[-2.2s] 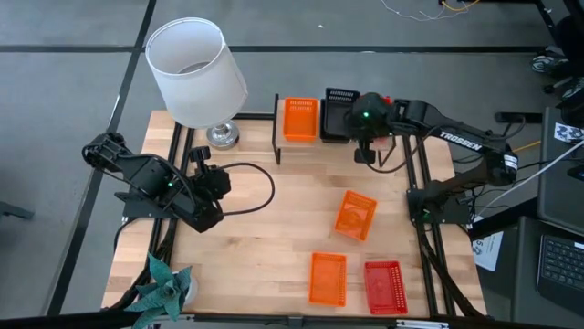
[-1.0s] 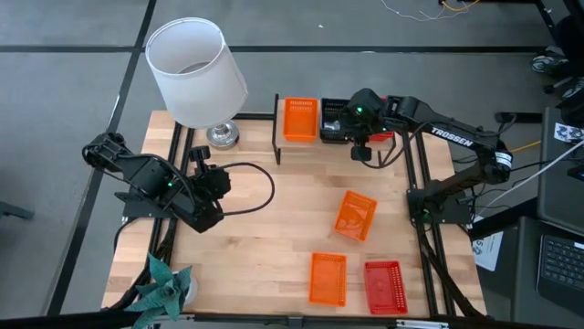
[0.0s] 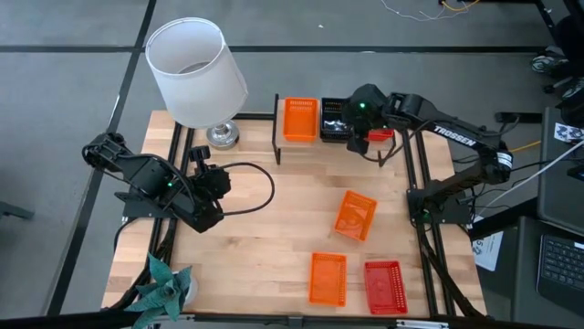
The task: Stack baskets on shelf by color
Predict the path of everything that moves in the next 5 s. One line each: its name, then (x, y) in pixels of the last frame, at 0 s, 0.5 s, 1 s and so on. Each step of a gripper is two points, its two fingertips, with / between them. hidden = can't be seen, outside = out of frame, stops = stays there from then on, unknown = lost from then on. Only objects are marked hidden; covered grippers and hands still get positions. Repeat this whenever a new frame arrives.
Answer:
orange plastic basket: (356, 215) (356, 215) (356, 215) (356, 215) (328, 212) (299, 208) stops
red plastic basket: (385, 287) (385, 287) (385, 287) (385, 287) (385, 287) (385, 287) (385, 286) (384, 280) (383, 274) (383, 270) (383, 268)
robot's left gripper: (230, 174)/(231, 180) (230, 174)/(231, 180) (230, 174)/(231, 180) (230, 175)/(231, 180) (232, 173)/(234, 178) (238, 173)/(240, 178) (243, 173)/(244, 178) stops
robot's right gripper: (346, 126)/(348, 119) (344, 128)/(346, 121) (347, 130)/(349, 123) (377, 204)/(378, 198) (344, 218)/(345, 212) (375, 257)/(375, 251) (385, 267)/(386, 260) (373, 234)/(375, 228) (370, 190)/(374, 184) (376, 255)/(378, 248) (384, 276)/(386, 270)

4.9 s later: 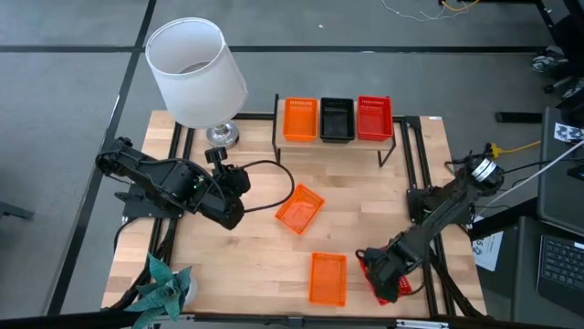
red plastic basket: (384, 274) (379, 244) (374, 214) (369, 206) (368, 204) (368, 204) (366, 205) (355, 213) (345, 221) stops
robot's right gripper: (387, 283)/(389, 276) (377, 228)/(381, 222) (363, 199)/(367, 194) (353, 196)/(358, 190) (387, 208)/(390, 202) (395, 202)/(399, 196) (393, 200)/(398, 197) (388, 199)/(392, 197) (365, 212)/(367, 208) (366, 234)/(366, 229) (365, 240)/(364, 235)

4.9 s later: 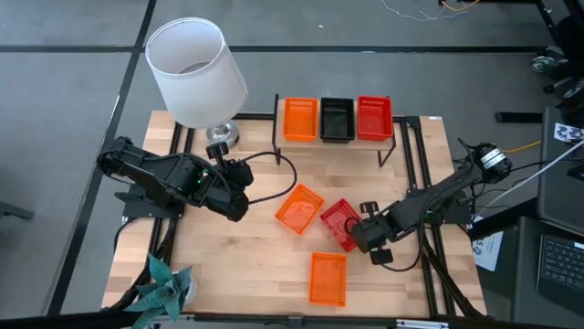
red plastic basket: (344, 225) (347, 225) (346, 223) (350, 215) (358, 190) (382, 124) (392, 95) (388, 91) (388, 90) (385, 95) (381, 105)
robot's right gripper: (365, 239)/(364, 234) (365, 243)/(364, 238) (363, 243)/(362, 238) (360, 235)/(360, 234) (368, 216)/(368, 216) (380, 150)/(380, 150) (391, 125)/(391, 125) (391, 117)/(391, 117) (390, 116)/(390, 116) (387, 122)/(387, 122) (386, 129)/(386, 129)

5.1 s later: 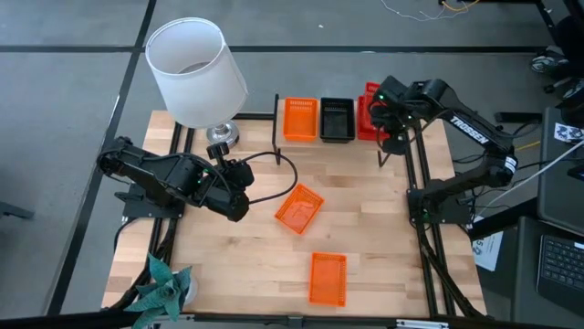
orange plastic basket: (299, 208) (299, 208) (299, 208) (299, 208) (299, 208) (299, 208) (302, 207) (298, 206) (290, 195) (291, 164) (292, 132)
red plastic basket: (381, 107) (378, 113) (376, 119) stops
robot's left gripper: (247, 168)/(248, 173) (247, 168)/(248, 173) (247, 168)/(248, 173) (247, 168)/(248, 173) (271, 196)/(271, 201) (289, 226)/(287, 233) (293, 221)/(290, 228) (296, 227)/(296, 228) (287, 221)/(287, 221) (288, 176)/(288, 176) (282, 144)/(282, 144)
robot's right gripper: (386, 130)/(386, 130) (384, 132)/(384, 132) (385, 135)/(386, 131) (388, 137)/(389, 130) (395, 153)/(397, 148) (411, 146)/(414, 141) stops

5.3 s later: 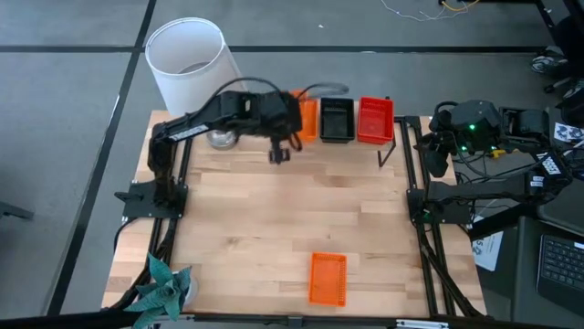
orange plastic basket: (328, 279) (328, 279) (328, 279) (328, 279) (328, 279) (328, 279) (328, 279) (328, 279) (329, 275) (324, 249) (313, 218)
robot's left gripper: (290, 130)/(290, 130) (301, 117)/(301, 117) (303, 127)/(303, 127) (296, 125)/(296, 126) (299, 125)/(300, 130) (310, 188)/(309, 194) (278, 218)/(277, 224) stops
robot's right gripper: (413, 148)/(416, 142) (413, 148)/(416, 142) (413, 148)/(416, 142) (413, 148)/(416, 142) (413, 148)/(416, 142) (403, 158)/(405, 153) (366, 230)/(365, 225) (344, 258)/(344, 253) (336, 280)/(334, 275) (315, 233)/(315, 228) (306, 204)/(307, 199)

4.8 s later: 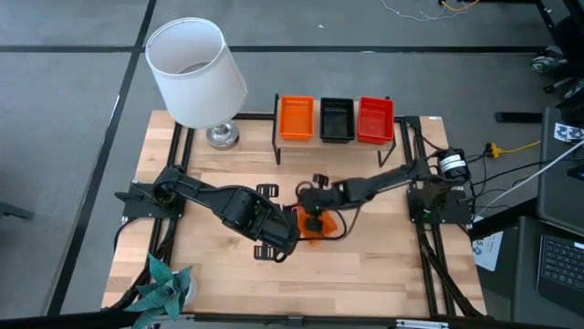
orange plastic basket: (314, 220) (311, 215) (310, 215) (310, 215) (309, 216) (310, 211) (316, 199) (317, 166) (303, 127) (296, 107) (298, 112)
robot's left gripper: (278, 218)/(278, 225) (292, 214)/(293, 220) (329, 234)/(331, 243) (317, 231)/(320, 239) (314, 232)/(317, 240) (313, 238)/(316, 246) (317, 248)/(317, 248) (300, 179)/(300, 179) (281, 122)/(281, 122) (294, 125)/(294, 125) (297, 128)/(297, 129)
robot's right gripper: (302, 208)/(302, 203) (344, 220)/(344, 215) (386, 197)/(387, 192) (391, 186)/(393, 181) (391, 187)/(392, 182) (390, 189)/(392, 184) (390, 189)/(392, 184) (392, 194)/(393, 189) (387, 202)/(389, 197) (389, 209)/(391, 204) (389, 209)/(391, 204)

